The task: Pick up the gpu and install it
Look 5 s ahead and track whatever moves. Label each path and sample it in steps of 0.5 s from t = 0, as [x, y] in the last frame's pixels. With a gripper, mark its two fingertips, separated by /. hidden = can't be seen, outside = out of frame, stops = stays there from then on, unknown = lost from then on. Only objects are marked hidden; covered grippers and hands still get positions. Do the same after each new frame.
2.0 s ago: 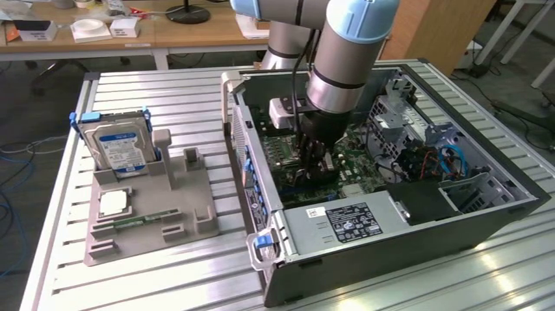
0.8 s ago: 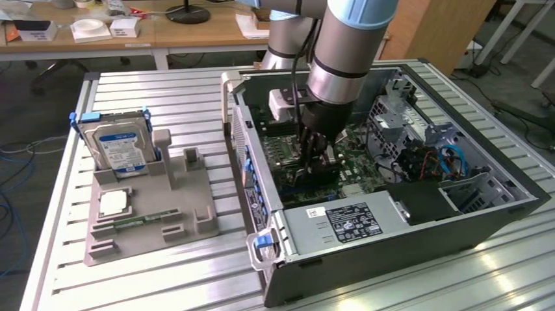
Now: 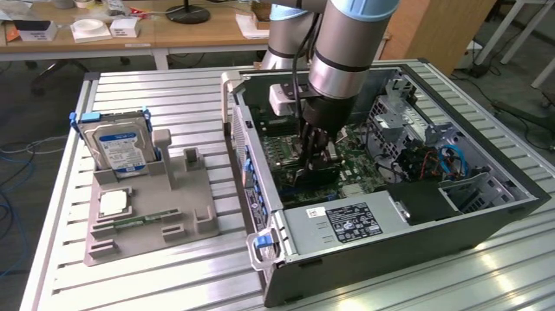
gripper: [304, 166]/[309, 175] [305, 166]/[308, 173] [307, 169]/[307, 169] [307, 169]/[307, 169] [307, 169]/[307, 169] [306, 169]/[306, 169] [302, 170]/[302, 170] [302, 169]/[302, 169] [299, 168]/[299, 168] [291, 168]/[291, 168] [284, 168]/[284, 168]

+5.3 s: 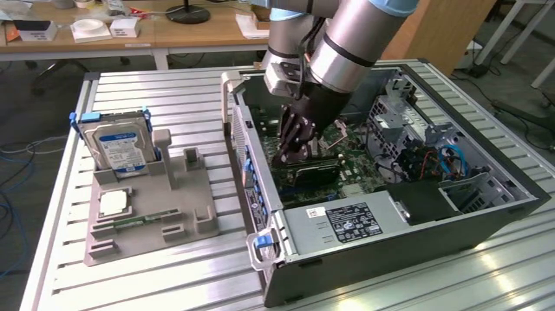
gripper: [279, 168]/[279, 168] [273, 167]/[273, 168] [273, 167]/[273, 167] [273, 166]/[273, 166] stops

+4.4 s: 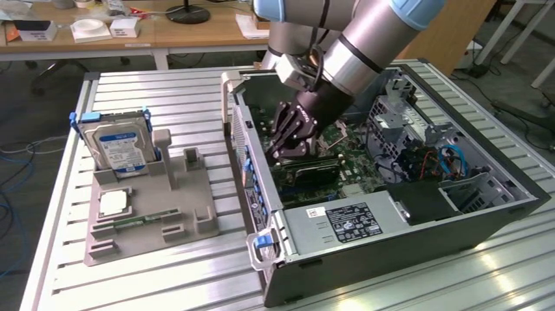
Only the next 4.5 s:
gripper: [267, 165]/[267, 165] [269, 165]/[269, 165] [270, 164]/[270, 164] [275, 166]/[275, 166] [281, 167]/[281, 167] [286, 168]/[286, 168] [292, 168]/[292, 168] [297, 168]/[297, 168] stops

